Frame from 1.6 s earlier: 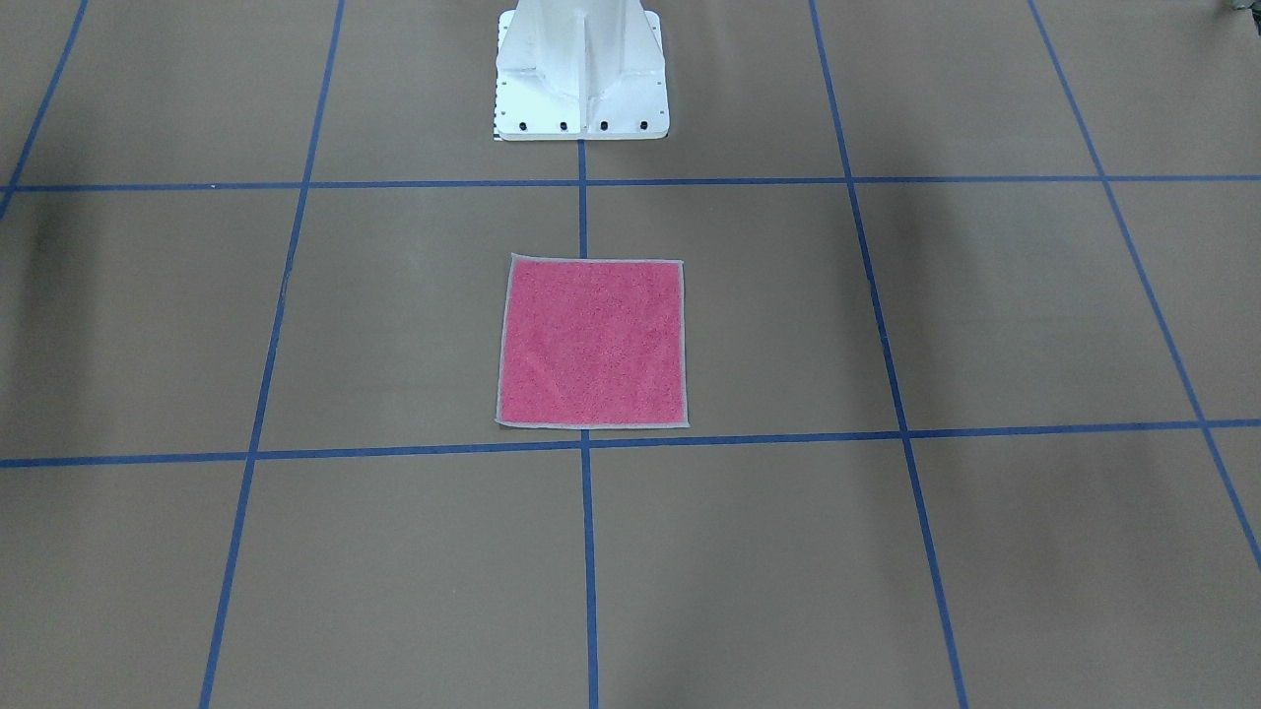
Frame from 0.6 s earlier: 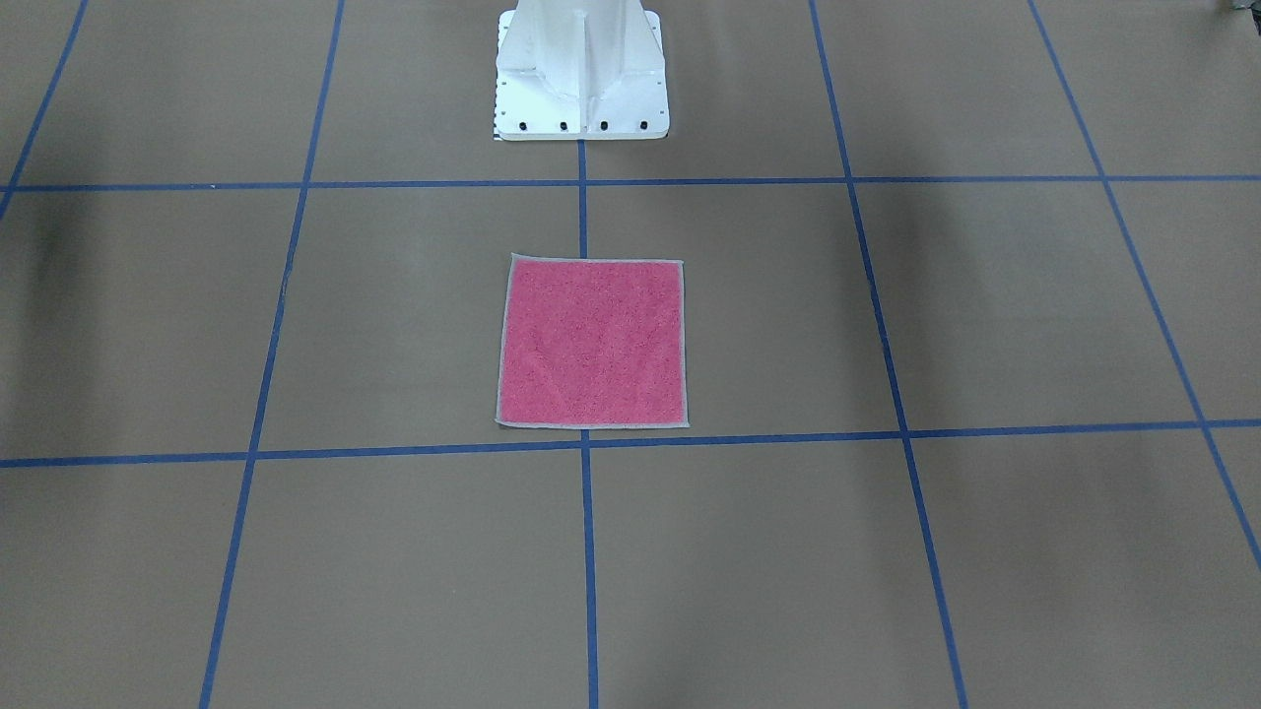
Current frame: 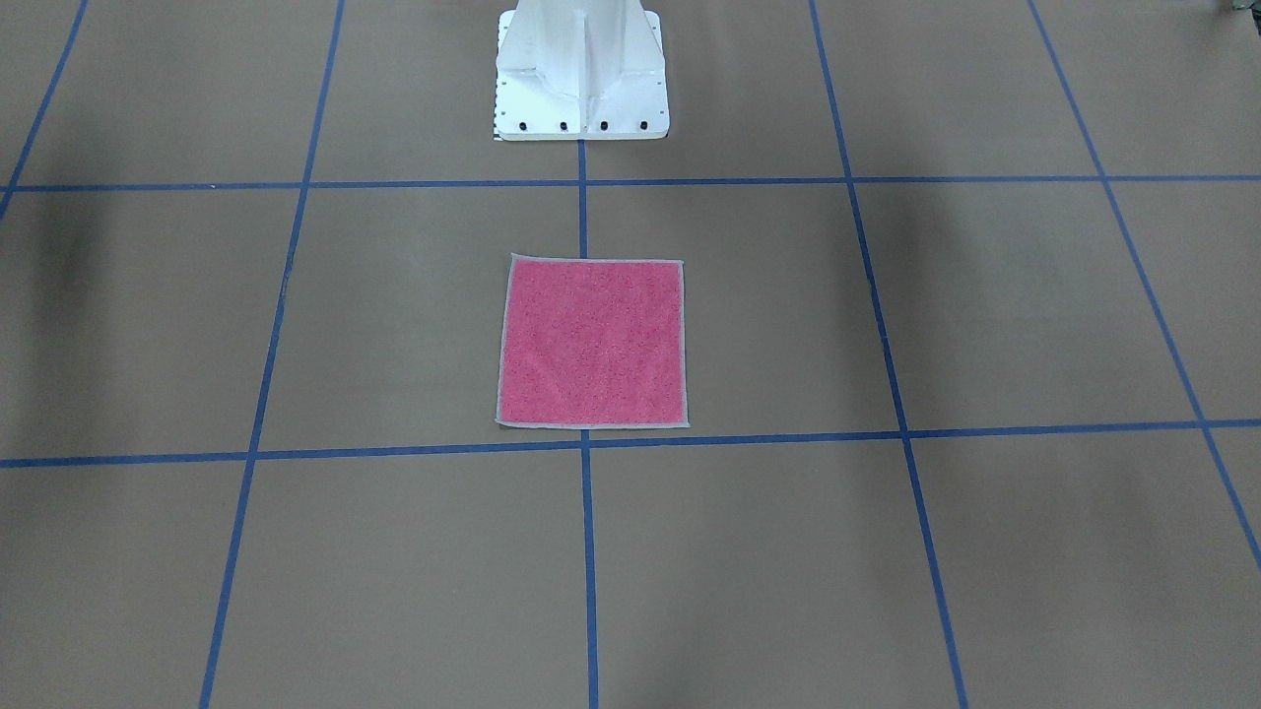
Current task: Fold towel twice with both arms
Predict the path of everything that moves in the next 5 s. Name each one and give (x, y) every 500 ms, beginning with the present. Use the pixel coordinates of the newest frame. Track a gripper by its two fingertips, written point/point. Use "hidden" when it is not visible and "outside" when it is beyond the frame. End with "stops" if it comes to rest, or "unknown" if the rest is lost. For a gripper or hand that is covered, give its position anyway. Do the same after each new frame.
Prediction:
robot's left gripper: outside outside outside outside/(1185, 329) (1092, 359)/(1027, 346) (914, 355)/(854, 345) (818, 337)/(755, 333) (787, 327)/(724, 325) stops
robot's right gripper: outside outside outside (90, 348)/(4, 362) (249, 316)/(176, 321) (371, 288)/(307, 290) (472, 262)/(418, 258) (528, 251)/(484, 240) (528, 262)/(493, 250) stops

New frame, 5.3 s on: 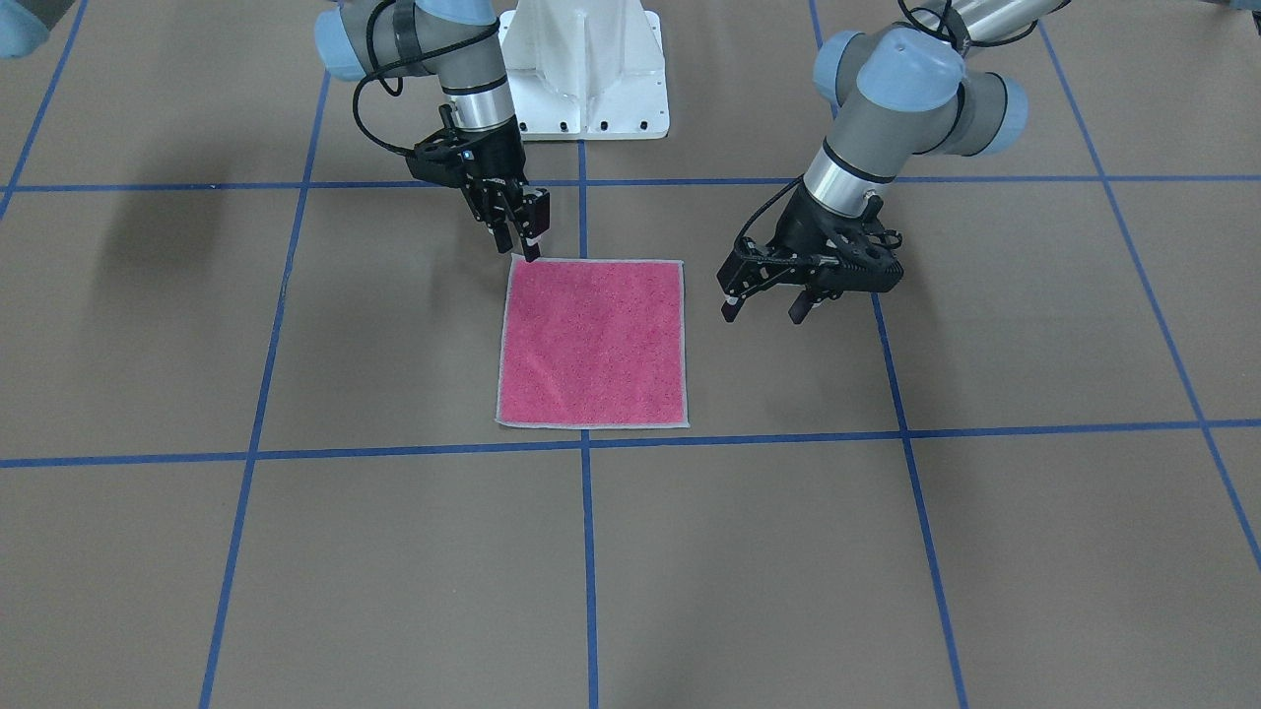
robot's left gripper: (790, 322)/(728, 320) (790, 322)/(728, 319) (791, 323)/(729, 320) (791, 322)/(729, 320) (771, 312)/(714, 316) (735, 293)/(690, 308) (709, 274)/(673, 293) (691, 258)/(659, 273) (685, 254)/(659, 265) stops

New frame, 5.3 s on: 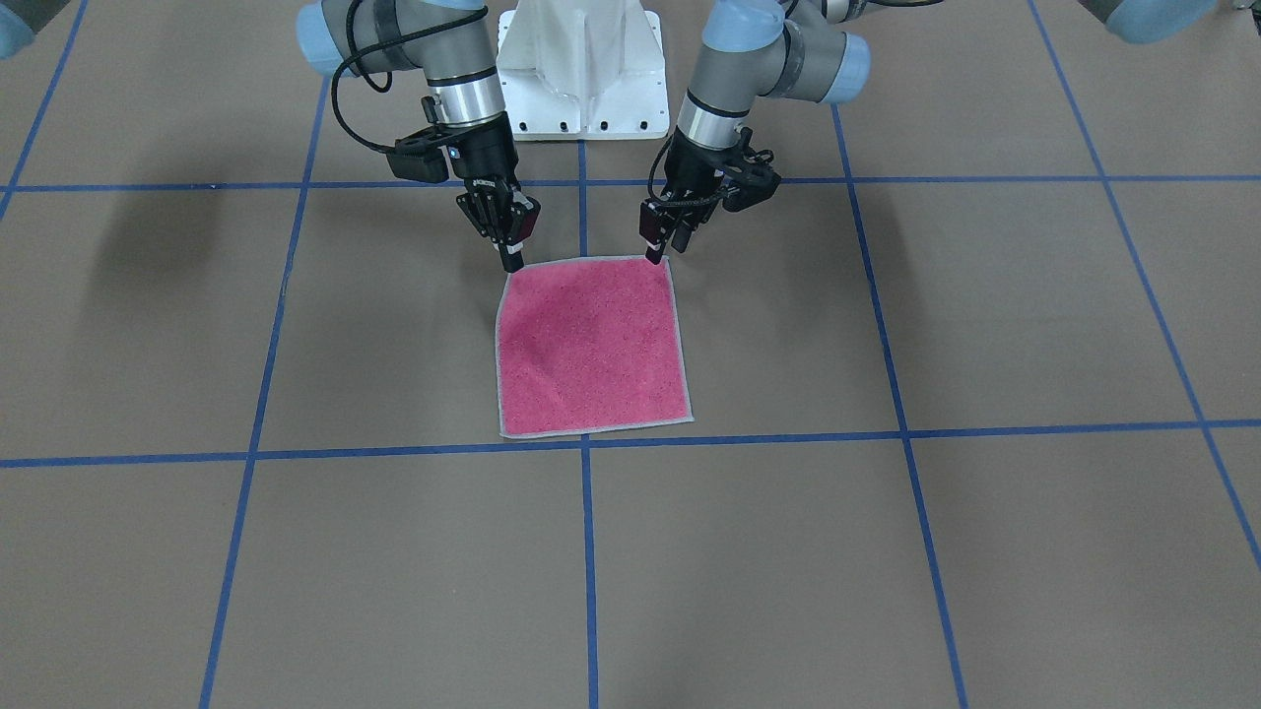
robot's left gripper: (675, 253)/(651, 263) (668, 257)/(644, 267) (669, 262)/(645, 272) (667, 264)/(649, 272) (665, 264)/(649, 271) (670, 262)/(645, 272) (671, 262)/(646, 272) (668, 264)/(648, 272) (665, 266)/(653, 271) (658, 267)/(656, 268) (643, 239)/(642, 239)

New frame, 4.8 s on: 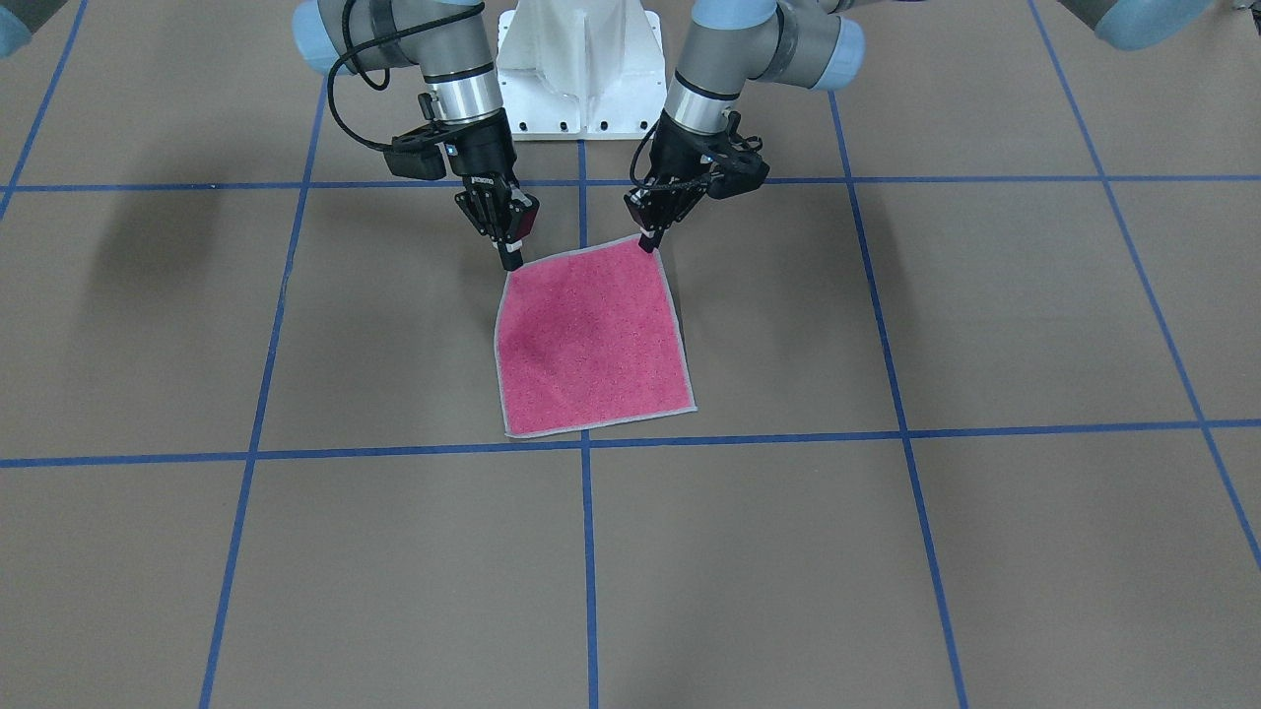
pink and grey towel: (589, 339) (594, 315) (596, 305) (598, 306) (599, 321) (600, 336) (600, 340) (598, 336) (595, 327) (593, 314) (591, 304)
robot's left gripper: (647, 251)/(646, 252) (640, 214)/(639, 214) (650, 220)/(649, 220) (679, 242)/(678, 243) (690, 268)/(689, 269) (682, 302)/(681, 302) (688, 318)/(687, 319) (672, 310)/(672, 310) (645, 260)/(644, 260) (643, 232)/(642, 232) (647, 220)/(646, 221)
robot's right gripper: (515, 268)/(514, 268) (513, 234)/(512, 234) (517, 211)/(517, 211) (513, 248)/(512, 248) (517, 285)/(516, 285) (521, 316)/(521, 316) (525, 338)/(525, 338) (525, 332)/(524, 332) (533, 269)/(533, 269) (521, 241)/(520, 240) (515, 240)/(514, 240)

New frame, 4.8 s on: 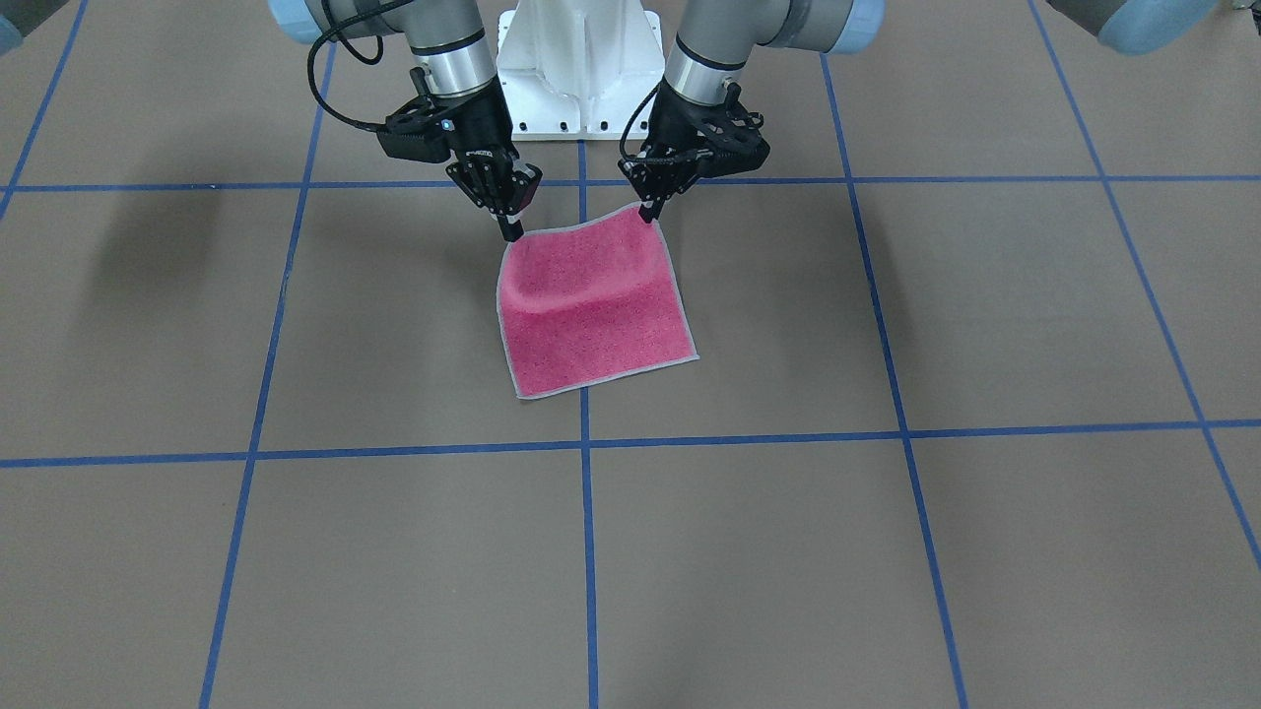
pink and grey towel: (591, 305) (591, 302) (591, 299) (591, 308) (593, 316) (596, 324) (597, 330) (598, 335) stops
robot's left gripper: (647, 221)/(646, 222) (646, 217)/(645, 217) (645, 216)/(644, 217) (648, 225)/(647, 225) (666, 252)/(665, 252) (674, 266)/(673, 266) (679, 280)/(678, 280) (686, 297)/(685, 297) (679, 312)/(678, 312) (699, 317)/(671, 326) (722, 312)/(662, 330)
robot's right gripper: (516, 239)/(515, 239) (510, 243)/(510, 243) (510, 246)/(510, 246) (500, 270)/(500, 269) (508, 287)/(507, 287) (507, 297)/(507, 297) (504, 304)/(503, 304) (505, 314)/(504, 314) (510, 325)/(509, 325) (510, 333)/(501, 330) (517, 347)/(477, 335)

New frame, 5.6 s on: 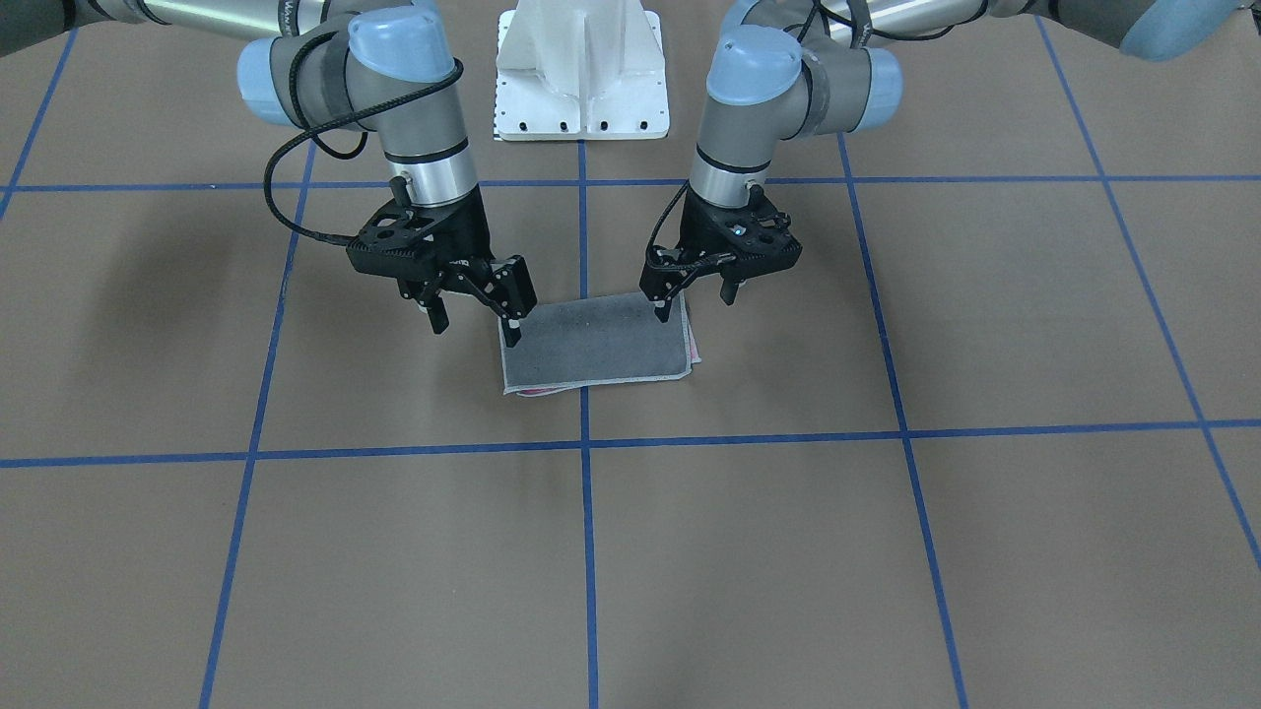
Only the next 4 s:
robot's left gripper: (723, 305)/(662, 320) (739, 282)/(677, 292) (754, 274)/(694, 281) (720, 306)/(670, 313) (705, 307)/(669, 314) (695, 298)/(660, 306) (690, 295)/(659, 304) stops
robot's right gripper: (511, 343)/(444, 331) (448, 350)/(374, 344) (434, 346)/(359, 343) (398, 355)/(319, 355) (387, 359)/(306, 360) stops

